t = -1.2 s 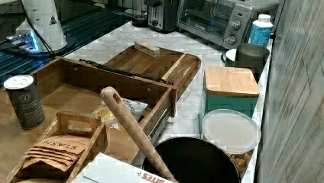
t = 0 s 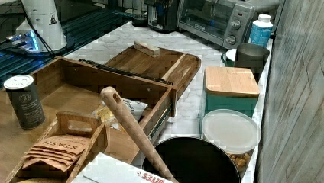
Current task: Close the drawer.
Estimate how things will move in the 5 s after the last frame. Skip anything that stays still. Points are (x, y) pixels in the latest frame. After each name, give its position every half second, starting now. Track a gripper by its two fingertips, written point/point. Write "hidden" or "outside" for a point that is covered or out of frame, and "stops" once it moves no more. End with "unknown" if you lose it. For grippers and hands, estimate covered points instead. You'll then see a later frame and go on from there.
wooden drawer with black handle: (97, 104) (97, 104) (97, 104) (97, 104) (94, 107) (85, 115) (77, 123) (65, 136) (58, 144) stops
black robot gripper: (156, 29)/(158, 27) (147, 53)/(150, 51) (144, 64)/(147, 63) (142, 72)/(144, 71) (136, 80)/(138, 78) (124, 87)/(127, 86) (112, 95)/(115, 93) (97, 109)/(101, 107) (87, 117)/(91, 115) (85, 116)/(89, 115) (83, 115)/(88, 114)

